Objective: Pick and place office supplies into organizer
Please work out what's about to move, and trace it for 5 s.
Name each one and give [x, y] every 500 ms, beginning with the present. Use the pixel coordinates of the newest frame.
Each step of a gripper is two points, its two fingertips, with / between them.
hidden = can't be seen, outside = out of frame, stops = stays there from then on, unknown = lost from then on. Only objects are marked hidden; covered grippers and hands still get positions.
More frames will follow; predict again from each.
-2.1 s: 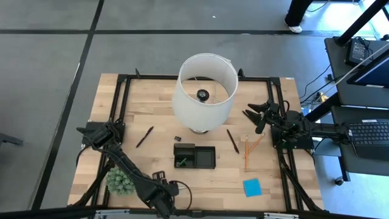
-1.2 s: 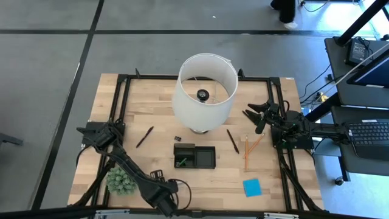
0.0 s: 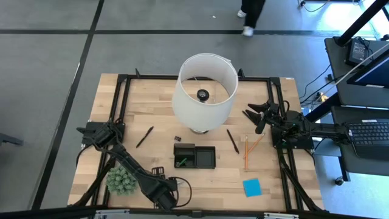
green-handled scissors: [170, 184] [170, 184] [170, 184] [170, 184] hidden hidden [185, 171] [187, 170] [188, 167] [189, 163] [189, 161]
robot's left gripper: [161, 184]/[161, 193] [162, 185]/[163, 190] [163, 184]/[164, 189] [167, 182]/[167, 187] [176, 180]/[176, 185] [182, 173]/[182, 179] [185, 170]/[184, 175] [190, 169]/[188, 174] [193, 164]/[191, 168] [194, 161]/[192, 165] [195, 160]/[193, 164]
robot's right gripper: [246, 110]/[248, 105] [246, 110]/[248, 105] [246, 110]/[248, 105] [246, 110]/[248, 105] [245, 112]/[247, 107] [246, 129]/[244, 122] [231, 150]/[230, 144] [216, 167]/[217, 163] [206, 173]/[206, 169] [198, 177]/[200, 172] [199, 175]/[199, 173]

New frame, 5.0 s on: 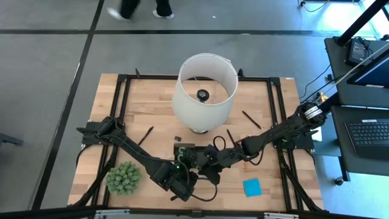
robot's left gripper: [195, 160]/[193, 164] [195, 161]/[193, 167] [192, 167]/[191, 175] [181, 167]/[184, 174] [175, 166]/[180, 171] [176, 164]/[180, 169] [178, 162]/[183, 168] [179, 168]/[183, 174] [192, 201]/[195, 207] [184, 189]/[186, 194] [161, 161]/[163, 165]
robot's right gripper: [199, 175]/[199, 173] [199, 174]/[199, 173] [200, 171]/[200, 171] [199, 167]/[199, 167] [202, 163]/[202, 162] [202, 165]/[202, 165] stops

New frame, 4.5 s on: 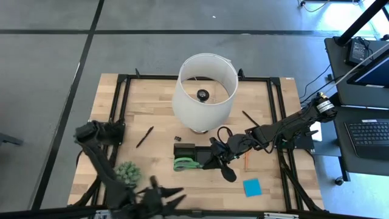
green-handled scissors: [189, 164] [187, 161] [187, 160] [189, 167] [191, 169] [191, 169] [191, 169] [191, 168] [188, 163] [171, 145] [163, 138]
robot's left gripper: [184, 189]/[186, 194] [161, 161]/[163, 165] [165, 167]/[167, 172] [177, 168]/[179, 172] [183, 173]/[185, 176] [186, 169]/[189, 174] [186, 169]/[188, 172] [187, 170]/[187, 171] [184, 163]/[184, 164] [168, 148]/[169, 148] [153, 133]/[153, 134]
robot's right gripper: [203, 169]/[203, 169] [202, 168]/[202, 168] [198, 164]/[198, 163] [201, 170]/[201, 170] [201, 170]/[201, 170] [202, 172]/[202, 171] [203, 172]/[202, 171] [203, 173]/[202, 169] [210, 172]/[206, 161] [213, 165]/[211, 154] [210, 161]/[209, 150]

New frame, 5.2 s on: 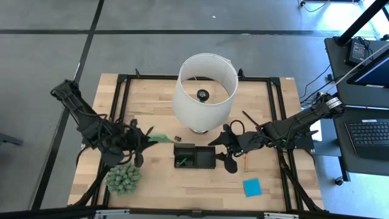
green-handled scissors: [163, 139] [169, 145] [174, 146] [179, 147] [183, 147] stops
robot's left gripper: [158, 140]/[158, 141] [164, 146]/[164, 146] [172, 145]/[172, 146] [176, 147]/[176, 148] [176, 146]/[176, 150] [169, 141]/[170, 145] [168, 137]/[169, 141] [168, 136]/[169, 139] stops
robot's right gripper: [208, 157]/[208, 146] [206, 152]/[207, 141] [206, 151]/[207, 141] [206, 151]/[207, 141] [206, 151]/[207, 141] [210, 151]/[212, 142] [235, 156]/[242, 151] [248, 156]/[257, 153] [244, 149]/[251, 148] stops

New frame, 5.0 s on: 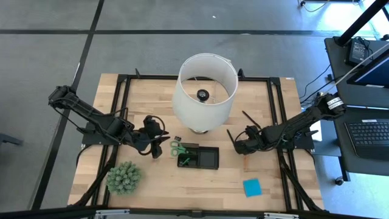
orange pencil: [246, 153] [247, 153] [244, 151] [239, 148] [215, 145] [198, 146] [193, 144] [185, 145] stops
white table lamp: [205, 94] [205, 94] [205, 94] [205, 94] [202, 94] [196, 99] stops
robot's right gripper: [245, 146]/[249, 145] [246, 146]/[249, 146] [247, 146]/[248, 145] [234, 144]/[234, 143] [205, 141]/[205, 140] [196, 147]/[197, 146] [188, 145]/[188, 144] [178, 141]/[178, 140] [177, 140]/[177, 139] [176, 144]/[176, 143] [177, 147]/[177, 145]

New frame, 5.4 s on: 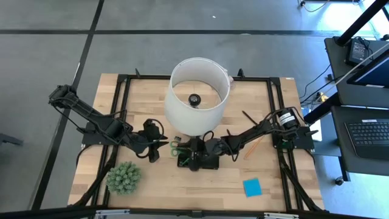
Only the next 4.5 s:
robot's right gripper: [177, 150]/[177, 147] [179, 155]/[179, 152] [202, 150]/[202, 147] [232, 144]/[234, 141] [233, 148]/[240, 143] [233, 154]/[238, 148] [233, 153]/[238, 147] [235, 153]/[241, 147] [234, 154]/[240, 149] [236, 153]/[238, 151]

